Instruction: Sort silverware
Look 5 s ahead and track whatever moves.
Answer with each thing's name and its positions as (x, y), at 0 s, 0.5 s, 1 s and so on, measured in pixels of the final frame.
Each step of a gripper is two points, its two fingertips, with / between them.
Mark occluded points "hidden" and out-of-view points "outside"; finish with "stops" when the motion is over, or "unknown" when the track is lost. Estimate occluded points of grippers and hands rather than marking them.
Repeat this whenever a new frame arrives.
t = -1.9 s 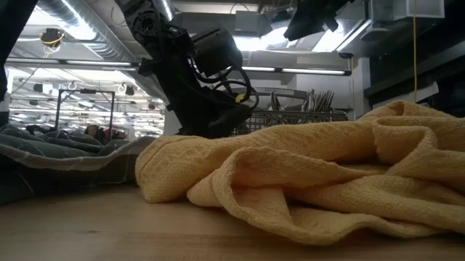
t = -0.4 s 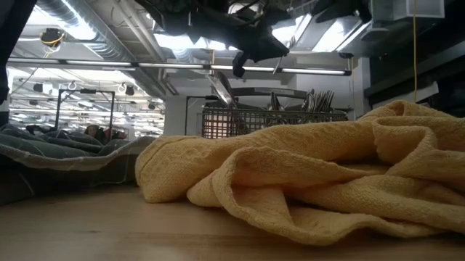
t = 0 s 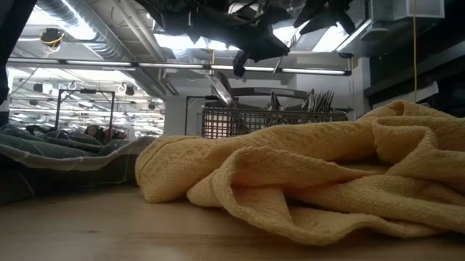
silver fork: (286, 53) (289, 46) (292, 45) (301, 55) (310, 65) (322, 74) (332, 87) (331, 88) (332, 94) (332, 99) (330, 100)
robot's left gripper: (288, 51)/(289, 50) (293, 47)/(293, 46) (296, 43)/(296, 43) (296, 44)/(296, 43) (291, 50)/(297, 42) (290, 51)/(297, 42) (289, 58)/(296, 50) (289, 60)/(296, 51) (289, 59)/(296, 52) (288, 64)/(295, 57) (288, 64)/(295, 56)
robot's right gripper: (295, 28)/(300, 34) (295, 33)/(301, 38) (295, 33)/(301, 38) (297, 35)/(298, 36) (299, 36)/(299, 36) (322, 41)/(322, 41) (327, 64)/(327, 64) (320, 59)/(320, 59) (317, 64)/(317, 64) (318, 75)/(319, 75) (317, 75)/(318, 75)

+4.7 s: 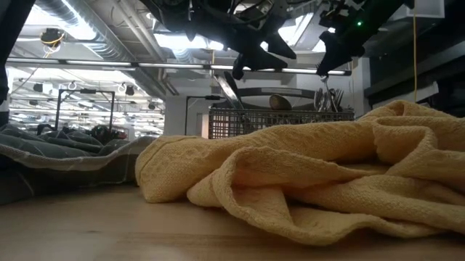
silver fork: (332, 100) (328, 101) (325, 101) (321, 102) (321, 103) (320, 101) (328, 94) (335, 89) (333, 97) (326, 104) (323, 110)
robot's left gripper: (287, 64)/(295, 57) (288, 64)/(295, 56) (287, 64)/(295, 57) (288, 64)/(295, 56) (287, 64)/(295, 57) (286, 69)/(293, 62) (286, 70)/(293, 62) (286, 69)/(293, 62) (286, 69)/(293, 62) (286, 69)/(293, 62) (282, 73)/(289, 67)
robot's right gripper: (317, 75)/(318, 75) (317, 77)/(320, 77) (317, 77)/(321, 78) (304, 71)/(310, 76) (298, 88)/(304, 91) (297, 81)/(297, 81) (301, 70)/(301, 70) (316, 55)/(316, 55) (312, 70)/(312, 70) (309, 86)/(309, 86) (311, 90)/(316, 90)

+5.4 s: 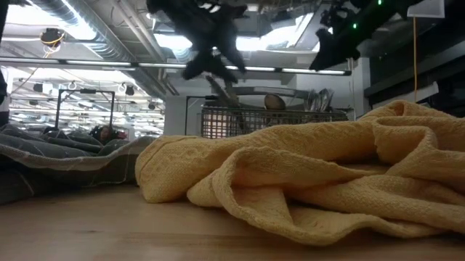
robot's left gripper: (240, 82)/(247, 74) (203, 112)/(212, 105) (182, 137)/(193, 133) (167, 161)/(178, 161) (117, 155)/(124, 159) (133, 161)/(145, 161) (157, 163)/(172, 163) (155, 178)/(170, 179) (159, 185)/(163, 185) (181, 173)/(184, 173) (261, 142)/(264, 140)
robot's right gripper: (310, 70)/(315, 71) (307, 53)/(312, 55) (304, 50)/(308, 56) (305, 51)/(309, 57) (309, 57)/(313, 62) stops

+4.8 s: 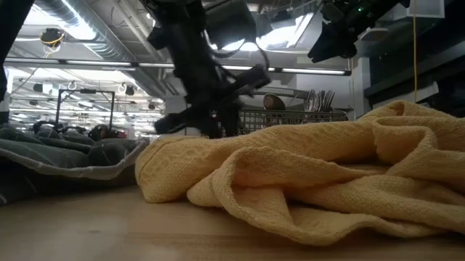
silver table knife: hidden hidden hidden (272, 54) (265, 74) (255, 100) (241, 110) (237, 112) stops
robot's left gripper: (231, 158)/(234, 157) (294, 112)/(296, 109) (308, 58)/(309, 55) (272, 52)/(273, 51) (262, 76)/(263, 75) (270, 98)/(271, 98) (268, 105)/(273, 106) (265, 73)/(271, 71) (251, 71)/(256, 65) (247, 115)/(251, 110) (244, 134)/(249, 135)
robot's right gripper: (309, 56)/(312, 61) (309, 56)/(312, 61) (309, 57)/(312, 61) (309, 57)/(312, 61) (309, 57)/(313, 62) (310, 58)/(314, 62) (310, 58)/(314, 62) (309, 57)/(312, 61) (320, 44)/(318, 56) (331, 118)/(328, 122) (328, 144)/(327, 142)

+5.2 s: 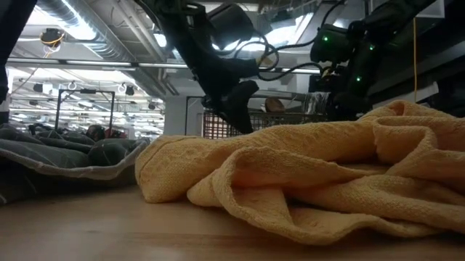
robot's left gripper: (245, 133)/(250, 134) (249, 116)/(254, 116) (241, 93)/(247, 91) (198, 105)/(201, 104) (198, 103)/(200, 103) (205, 101)/(208, 99) stops
robot's right gripper: (325, 142)/(324, 141) (339, 123)/(337, 124) (326, 104)/(322, 107) (305, 124)/(303, 121) (316, 148)/(315, 144) (319, 156)/(319, 153) (323, 166)/(321, 161) (326, 181)/(324, 177) (322, 172)/(319, 174) (293, 153)/(291, 152) (292, 178)/(290, 175)

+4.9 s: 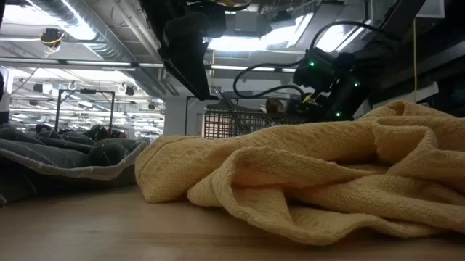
silver table knife: hidden hidden hidden hidden hidden (247, 112) (223, 76) (222, 67) (227, 76) (227, 90) (227, 90)
robot's left gripper: (204, 100)/(207, 98) (204, 100)/(206, 98) (203, 100)/(206, 99) (186, 104)/(189, 103) (180, 95)/(183, 93) (153, 43)/(158, 35) (149, 31)/(154, 22) (151, 31)/(157, 24) (154, 33)/(160, 26) (162, 55)/(172, 52) (173, 71)/(182, 66)
robot's right gripper: (292, 174)/(290, 170) (301, 188)/(300, 187) (291, 179)/(291, 179) (284, 168)/(284, 169) (273, 156)/(273, 158) (240, 118)/(241, 121) (217, 73)/(217, 76) (216, 50)/(217, 52) (223, 71)/(224, 72) (220, 83)/(220, 84) (220, 83)/(220, 84)

